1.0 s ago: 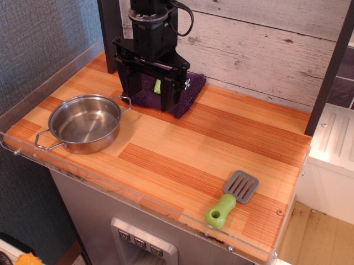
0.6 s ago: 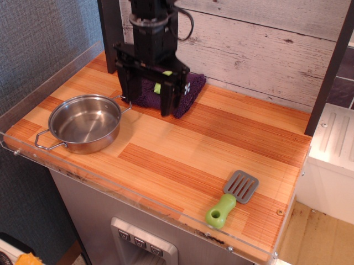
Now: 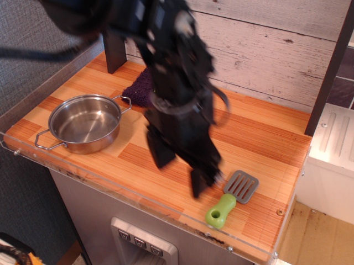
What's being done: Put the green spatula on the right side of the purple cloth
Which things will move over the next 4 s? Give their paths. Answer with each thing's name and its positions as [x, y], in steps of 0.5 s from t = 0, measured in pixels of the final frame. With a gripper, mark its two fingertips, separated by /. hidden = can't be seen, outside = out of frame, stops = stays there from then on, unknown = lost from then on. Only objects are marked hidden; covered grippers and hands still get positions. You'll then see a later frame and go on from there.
green-handled gray spatula: [232, 199] [232, 199] [242, 204] [250, 190] [253, 131] [255, 112] stops
black robot gripper: [160, 167]/[196, 197] [201, 204]/[242, 234] [218, 219]/[256, 250] [231, 213]/[254, 230] [231, 153]/[255, 164] [234, 132]/[253, 141] [233, 130]/[253, 140] [218, 118]/[244, 132] [192, 100]/[228, 120]

